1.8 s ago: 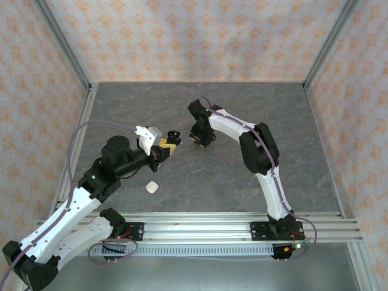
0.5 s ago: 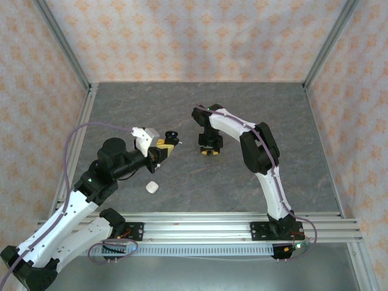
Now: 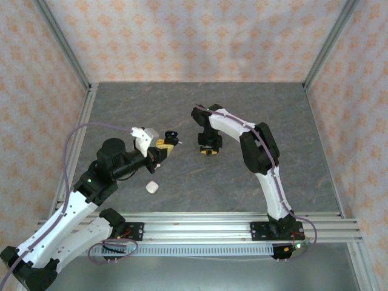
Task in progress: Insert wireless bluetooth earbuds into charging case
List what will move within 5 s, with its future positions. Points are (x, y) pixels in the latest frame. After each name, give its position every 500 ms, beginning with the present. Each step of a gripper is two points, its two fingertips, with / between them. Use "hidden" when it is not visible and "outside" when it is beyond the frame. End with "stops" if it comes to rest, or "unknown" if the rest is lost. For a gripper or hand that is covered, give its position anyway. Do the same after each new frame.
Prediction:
black round charging case: (172, 138) (172, 138) (172, 138) (176, 130) (179, 122) (182, 118) (183, 115) stops
robot's left gripper: (169, 144)/(170, 145) (169, 144)/(170, 145) (170, 144)/(171, 145) (173, 138)/(175, 140) (179, 126)/(180, 128) (180, 123)/(182, 124) (182, 120)/(183, 121) stops
robot's right gripper: (205, 154)/(211, 153) (205, 153)/(211, 153) (208, 153)/(210, 153) (211, 136)/(212, 136) (207, 115)/(208, 115) (199, 107)/(200, 107) (191, 106)/(192, 106) (188, 108)/(188, 108) (188, 110)/(188, 110) (186, 112)/(189, 112) (184, 112)/(191, 112)

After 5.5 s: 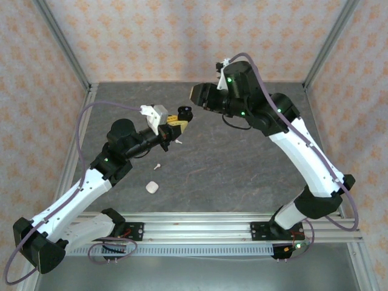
black round charging case: (185, 115) (184, 113) (185, 117) (183, 115) (190, 116) (209, 123) (227, 130) (225, 147) stops
robot's left gripper: (183, 119)/(185, 121) (182, 119)/(183, 121) (183, 122)/(184, 123) (182, 120)/(183, 121) (183, 116)/(185, 117) (203, 122)/(204, 123) (226, 133)/(227, 133) (230, 148)/(234, 149) (212, 135)/(222, 139) (143, 158)/(156, 155) (140, 191)/(151, 182)
robot's right gripper: (191, 96)/(199, 96) (183, 99)/(190, 101) (181, 107)/(185, 108) (183, 108)/(187, 109) (201, 103)/(208, 105) (227, 117)/(235, 122) (236, 132)/(244, 137) (238, 134)/(246, 139) (230, 134)/(239, 138) (199, 142)/(208, 144) (193, 149)/(202, 149)

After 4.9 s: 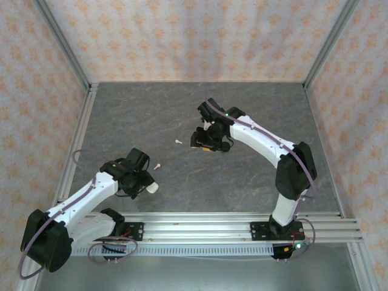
white charging case: (152, 187) (152, 187) (153, 184) (164, 169) (177, 159) (182, 158) (183, 158) (181, 151) (182, 127) (183, 109) (186, 102)
robot's left gripper: (139, 191)/(149, 183) (146, 190)/(156, 182) (149, 187)/(156, 183) (158, 165)/(166, 165) (175, 158)/(181, 162) (180, 156)/(184, 161) (181, 155)/(185, 159) (178, 144)/(187, 152) (164, 118)/(177, 117) (176, 108)/(181, 103) (177, 106)/(180, 101)
robot's right gripper: (193, 148)/(202, 149) (198, 152)/(207, 153) (201, 149)/(210, 151) (207, 137)/(215, 139) (189, 142)/(196, 144) (184, 154)/(191, 156) (180, 156)/(184, 158) (179, 151)/(180, 152) (185, 125)/(186, 125) (184, 107)/(185, 107) (187, 101)/(188, 102)

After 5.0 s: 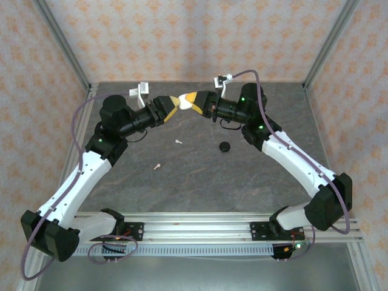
white charging case: (186, 102) (186, 99) (186, 100) (186, 101) (186, 102) (184, 103) (181, 115) (182, 127) (182, 130) (173, 130) (173, 131)
robot's left gripper: (177, 106)/(180, 101) (182, 101)/(183, 98) (185, 102)/(186, 98) (185, 102)/(186, 100) (185, 105)/(187, 102) (185, 107)/(185, 105) (179, 118)/(180, 118) (179, 128)/(180, 130) (179, 131)/(180, 132) (171, 132)/(172, 134) (169, 133)/(170, 134)
robot's right gripper: (187, 101)/(188, 102) (188, 99)/(188, 100) (187, 100)/(187, 100) (187, 101)/(187, 101) (187, 102)/(187, 103) (186, 103)/(186, 104) (183, 109)/(188, 111) (180, 121)/(184, 121) (181, 128)/(184, 127) (186, 113)/(189, 116) (174, 122)/(179, 121)

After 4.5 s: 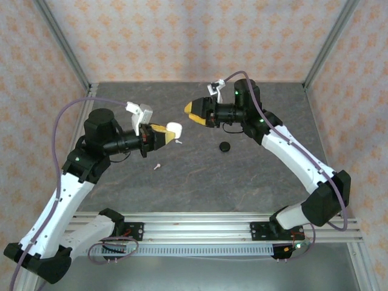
white charging case: (173, 130) (173, 131) (174, 133) (174, 134) (169, 135) (163, 136) (155, 140) (150, 144) (148, 145) (148, 146) (152, 146)
white earbud: (157, 166) (157, 166) (157, 166) (157, 166) (157, 166) (157, 166) (157, 166) (157, 166) (158, 166) (158, 167) (166, 162)
robot's left gripper: (171, 132)/(172, 134) (169, 133)/(170, 134) (171, 134)/(172, 135) (170, 136)/(171, 138) (170, 136)/(171, 138) (160, 136)/(162, 137) (151, 144)/(153, 145) (146, 148)/(148, 149) stops
robot's right gripper: (186, 113)/(189, 116) (174, 122)/(179, 122) (174, 130)/(178, 128) (173, 127)/(177, 126) (173, 125)/(178, 126) (184, 113)/(192, 117) (163, 145)/(172, 147) (159, 158)/(166, 160) (153, 166)/(161, 168) (154, 166)/(159, 167) (161, 168)/(162, 168)

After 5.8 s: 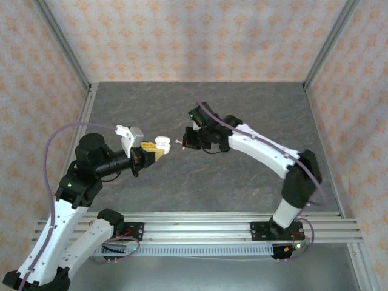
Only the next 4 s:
white charging case: (162, 145) (166, 140) (169, 135) (171, 131) (171, 130) stops
white earbud: (184, 146) (179, 136) (175, 127) (171, 119) (170, 122) (169, 125) (169, 127) stops
robot's left gripper: (160, 148)/(161, 150) (167, 141)/(168, 143) (169, 137)/(170, 139) (169, 133)/(170, 135) (169, 132)/(170, 134) (169, 133)/(170, 135) (169, 133)/(170, 135) (169, 134)/(170, 136) (162, 138)/(164, 139)
robot's right gripper: (184, 145)/(184, 145) (197, 122)/(197, 122) (180, 115)/(180, 115) (172, 122)/(172, 121) (170, 124)/(171, 124) (171, 127)/(171, 126) (170, 130)/(171, 129) (168, 132)/(173, 128) (169, 119)/(175, 114)

